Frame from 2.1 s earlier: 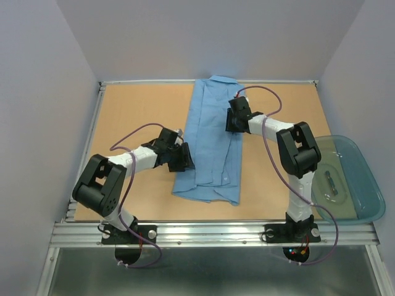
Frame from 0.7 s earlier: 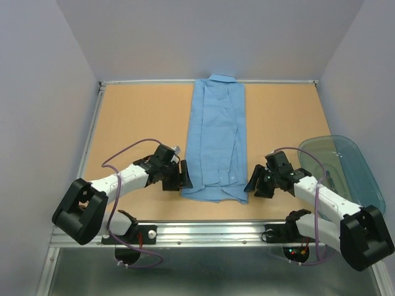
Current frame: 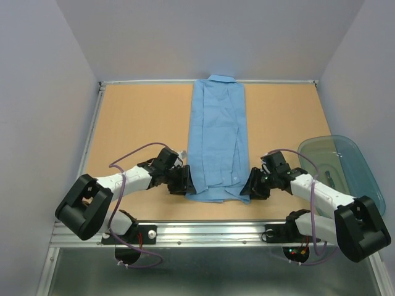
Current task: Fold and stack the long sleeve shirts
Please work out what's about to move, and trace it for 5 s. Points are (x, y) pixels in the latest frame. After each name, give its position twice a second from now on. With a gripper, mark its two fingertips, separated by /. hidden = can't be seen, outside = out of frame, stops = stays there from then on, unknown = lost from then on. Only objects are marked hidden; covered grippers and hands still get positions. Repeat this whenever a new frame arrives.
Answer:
light blue long sleeve shirt: (218, 142) (217, 144) (217, 136) (217, 124) (218, 119) (217, 116) (217, 114) (217, 112) (217, 115) stops
robot's left gripper: (188, 194)/(196, 192) (189, 197)/(189, 197) (190, 193)/(190, 193) (191, 149)/(191, 149) (192, 130)/(192, 130) (193, 115)/(193, 115) (193, 116)/(193, 116) (187, 112)/(198, 109) (179, 100)/(195, 97) (177, 143)/(193, 140) (182, 136)/(194, 133)
robot's right gripper: (240, 194)/(246, 198) (244, 196)/(244, 196) (245, 191)/(245, 191) (244, 153)/(244, 153) (241, 133)/(241, 133) (239, 118)/(239, 118) (240, 122)/(240, 122) (237, 111)/(245, 114) (243, 99)/(254, 103) (238, 133)/(246, 138) (230, 118)/(235, 123)

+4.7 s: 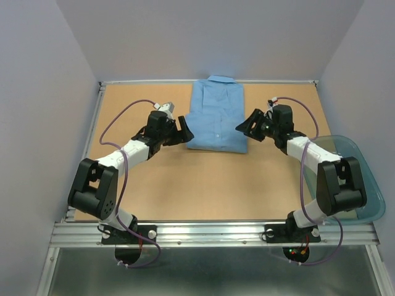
light blue long sleeve shirt: (217, 116) (217, 116) (218, 118) (218, 119) (217, 119) (217, 119) (217, 119) (217, 119) (217, 119) (217, 121) (210, 146)
robot's left gripper: (179, 139)/(193, 136) (186, 132)/(197, 130) (193, 138)/(201, 136) (188, 134)/(201, 132) (197, 147)/(206, 145) (191, 144)/(203, 142) (197, 120)/(209, 120) (195, 119)/(210, 119) (192, 101)/(207, 103) (196, 116)/(208, 117) (185, 145)/(198, 144)
robot's right gripper: (236, 128)/(243, 132) (228, 118)/(233, 123) (233, 139)/(237, 144) (236, 129)/(241, 134) (229, 112)/(234, 117) (233, 115)/(238, 120) (231, 146)/(236, 151) (238, 156)/(243, 160) (240, 114)/(243, 115) (235, 125)/(239, 125) (229, 150)/(235, 150)

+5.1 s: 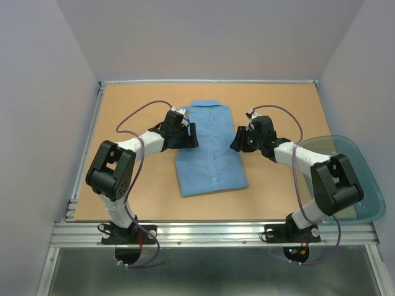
light blue long sleeve shirt: (209, 149) (209, 149) (209, 149) (209, 149) (210, 147) (210, 144) (209, 141) stops
robot's left gripper: (184, 145)/(198, 145) (181, 139)/(197, 139) (171, 158)/(188, 155) (174, 160)/(186, 158) (183, 159)/(183, 159) (186, 144)/(186, 144) (185, 148)/(185, 148) (182, 145)/(182, 145) (178, 146)/(178, 146) (170, 148)/(184, 146) (178, 142)/(192, 140)
robot's right gripper: (230, 147)/(236, 147) (228, 144)/(235, 143) (229, 146)/(236, 146) (230, 150)/(235, 149) (233, 145)/(233, 145) (238, 144)/(238, 144) (237, 142)/(237, 142) (237, 142)/(237, 142) (234, 137)/(234, 137) (228, 138)/(238, 137) (224, 137)/(231, 138)

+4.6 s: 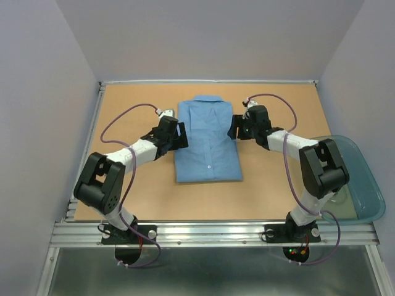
robot's left gripper: (169, 145)/(185, 142) (178, 152)/(192, 151) (182, 158)/(195, 156) (187, 137)/(201, 138) (198, 153)/(212, 156) (198, 159)/(212, 162) (198, 159)/(212, 162) (198, 159)/(212, 161) (199, 150)/(214, 153) (216, 138)/(227, 141) (214, 152)/(225, 154)
robot's right gripper: (228, 134)/(238, 133) (224, 148)/(230, 151) (232, 165)/(238, 170) (228, 125)/(235, 127) (222, 140)/(230, 141) (223, 143)/(227, 144) (229, 143)/(229, 143) (234, 163)/(235, 163) (238, 154)/(243, 156) (240, 151)/(245, 153) (241, 153)/(247, 155)

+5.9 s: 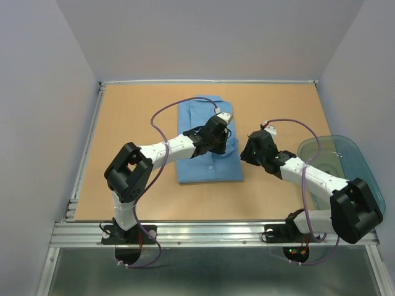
robot's left gripper: (222, 148)/(225, 149) (225, 149)/(231, 151) (220, 144)/(221, 144) (203, 136)/(219, 139) (197, 144)/(211, 145) (180, 152)/(195, 151) (180, 158)/(194, 157) (180, 158)/(193, 157) (181, 154)/(195, 152) (193, 138)/(206, 138) (201, 143)/(213, 143)
robot's right gripper: (242, 154)/(248, 156) (243, 156)/(249, 158) (243, 156)/(249, 158) (243, 156)/(249, 158) (223, 138)/(227, 138) (207, 138)/(213, 135) (202, 146)/(208, 142) (210, 145)/(211, 144) (212, 142)/(212, 142) (220, 149)/(220, 149) (217, 150)/(217, 150)

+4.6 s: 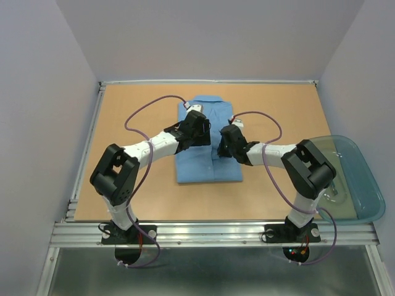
robot's left gripper: (195, 140)/(209, 140) (202, 143)/(214, 143) (204, 145)/(207, 145) (204, 141)/(206, 141) (199, 144)/(201, 144) (198, 141)/(200, 141) (199, 140)/(199, 140) (199, 141)/(199, 141) (198, 141)/(198, 141) (199, 140)/(199, 140) (198, 137)/(208, 137)
robot's right gripper: (219, 149)/(219, 149) (216, 150)/(216, 150) (216, 150)/(216, 150) (217, 148)/(217, 148) (211, 138)/(211, 138) (202, 137)/(208, 137) (208, 131)/(208, 131) (207, 150)/(207, 150) (206, 148)/(207, 148) (207, 141)/(209, 141) (217, 126)/(224, 126)

